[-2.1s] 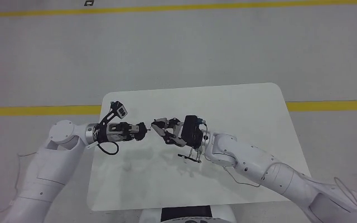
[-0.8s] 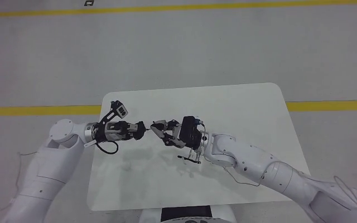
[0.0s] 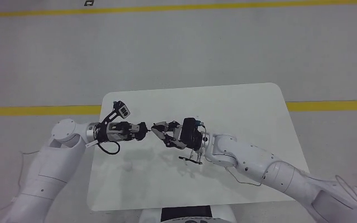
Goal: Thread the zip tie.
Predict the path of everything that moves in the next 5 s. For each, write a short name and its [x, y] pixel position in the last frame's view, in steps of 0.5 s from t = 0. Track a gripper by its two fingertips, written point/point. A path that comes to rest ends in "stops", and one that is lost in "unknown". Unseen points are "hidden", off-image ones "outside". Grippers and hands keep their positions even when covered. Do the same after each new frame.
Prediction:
black zip tie: [161, 129] [161, 129] [160, 127] [158, 124] [146, 107] [143, 96] [142, 89] [142, 86] [144, 87] [146, 87] [148, 88]
black zip tie: [139, 132] [141, 132] [140, 131] [140, 130] [132, 118] [131, 110] [134, 105] [135, 104] [138, 104] [140, 105] [142, 105]
robot's left gripper: [148, 130]/[148, 130] [150, 131]/[150, 131] [150, 130]/[150, 130] [148, 129]/[148, 129] [140, 116]/[139, 116] [139, 109]/[139, 109] [143, 103]/[142, 102] [143, 100]/[143, 100] [144, 98]/[144, 98] [149, 101]/[149, 100] [149, 100]/[149, 100]
robot's right gripper: [151, 128]/[151, 127] [151, 129]/[151, 128] [152, 127]/[152, 127] [152, 146]/[163, 109] [155, 138]/[172, 98] [160, 130]/[177, 94] [160, 121]/[177, 88] [161, 121]/[180, 89] [165, 114]/[189, 85] [162, 115]/[188, 85] [158, 112]/[178, 88]

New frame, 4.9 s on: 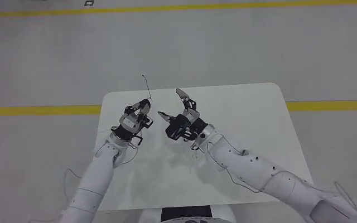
black zip tie: [148, 88] [148, 88] [148, 88] [148, 88] [148, 88] [148, 88] [147, 91] [146, 93] [148, 95] [151, 96] [154, 97]
robot's right gripper: [158, 115]/[181, 87] [157, 105]/[166, 94] [153, 105]/[161, 95] [150, 103]/[155, 97] [150, 102]/[154, 96] [150, 101]/[154, 95] [153, 98]/[153, 98] [156, 97]/[156, 96] [160, 96]/[160, 95] [163, 95]/[163, 95] [165, 96]/[165, 95]

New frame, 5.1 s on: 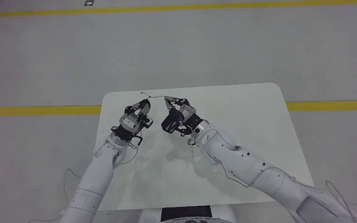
black zip tie: [154, 97] [156, 97] [157, 98] [158, 98] [159, 98] [158, 103] [156, 106] stops
robot's right gripper: [165, 96]/[165, 95] [167, 96]/[168, 96] [169, 96]/[169, 96] [171, 96]/[171, 96] [172, 96]/[172, 96] [174, 96]/[174, 96] [173, 101]/[174, 100] [160, 130]/[177, 102] [156, 119]/[165, 105] [157, 109]/[161, 104] [153, 114]/[163, 101]

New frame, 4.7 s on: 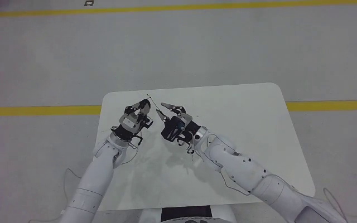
robot's right gripper: [157, 109]/[162, 102] [153, 114]/[163, 101] [157, 107]/[160, 102] [159, 104]/[160, 103] [166, 102]/[166, 101] [166, 104]/[166, 104] [164, 111]/[165, 111] [163, 116]/[163, 115] [158, 120]/[158, 119] [158, 122]/[158, 122] [164, 133]/[169, 112]

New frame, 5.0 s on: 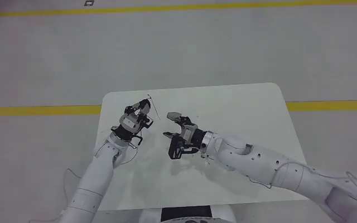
black zip tie: [155, 107] [158, 115] [154, 117] [152, 118] [154, 111] [156, 105] [157, 101] [157, 100] [158, 99] [161, 98] [164, 97]
black zip tie: [142, 105] [146, 111] [143, 113] [141, 113] [142, 108] [144, 102] [144, 99] [145, 98] [146, 99] [147, 100] [149, 101]
robot's left gripper: [149, 100]/[149, 100] [153, 108]/[153, 107] [151, 114]/[151, 113] [149, 115]/[149, 115] [152, 114]/[152, 114] [149, 98]/[149, 97] [152, 96]/[152, 95] [152, 93]/[151, 93] [152, 94]/[151, 94] [154, 96]/[154, 96] [156, 97]/[156, 97]
robot's right gripper: [164, 133]/[169, 112] [165, 138]/[178, 105] [166, 140]/[179, 106] [169, 135]/[183, 101] [168, 131]/[183, 99] [166, 129]/[181, 97] [163, 127]/[180, 95] [159, 124]/[176, 93] [155, 114]/[167, 94] [157, 110]/[168, 92] [160, 108]/[172, 91]

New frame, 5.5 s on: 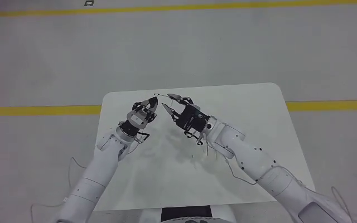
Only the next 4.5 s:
black zip tie: [166, 96] [166, 102] [166, 107] [169, 106] [170, 105] [169, 105] [169, 106] [171, 103] [173, 99] [175, 96]
black zip tie: [151, 103] [152, 103] [153, 104] [154, 105] [154, 105] [153, 106] [153, 106] [156, 105] [160, 103] [164, 101]
robot's left gripper: [158, 99]/[158, 98] [159, 99]/[159, 99] [160, 100]/[160, 100] [162, 101]/[161, 101] [162, 102]/[162, 101] [161, 103]/[161, 103] [161, 104]/[160, 103] [166, 109]/[150, 95] [172, 118]/[142, 91] [174, 111]/[140, 88]
robot's right gripper: [161, 104]/[169, 93] [163, 102]/[167, 96] [161, 108]/[169, 96] [166, 101]/[167, 100] [167, 101]/[167, 101] [166, 103]/[166, 102] [166, 103]/[166, 103] [168, 101]/[168, 100] [171, 98]/[171, 97] [172, 94]/[172, 93]

